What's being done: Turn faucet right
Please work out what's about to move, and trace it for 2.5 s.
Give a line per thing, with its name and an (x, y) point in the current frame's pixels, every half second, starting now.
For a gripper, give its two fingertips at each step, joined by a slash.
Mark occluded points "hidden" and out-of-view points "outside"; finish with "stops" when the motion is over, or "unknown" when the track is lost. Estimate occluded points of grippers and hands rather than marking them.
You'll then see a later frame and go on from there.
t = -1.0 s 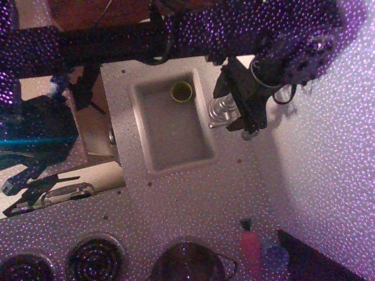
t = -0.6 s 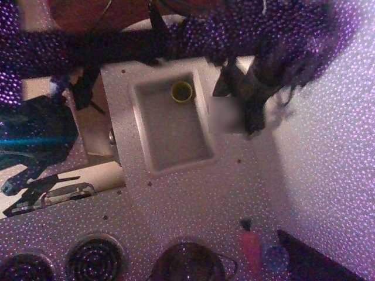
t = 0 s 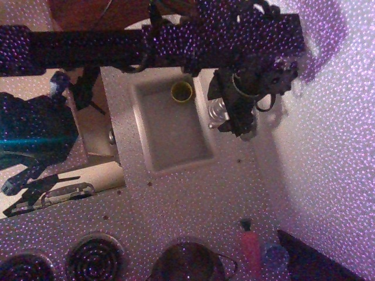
black robot gripper: (208, 100)/(218, 129) (198, 100)/(206, 129) (177, 105)/(182, 137) (169, 109)/(173, 143) stops

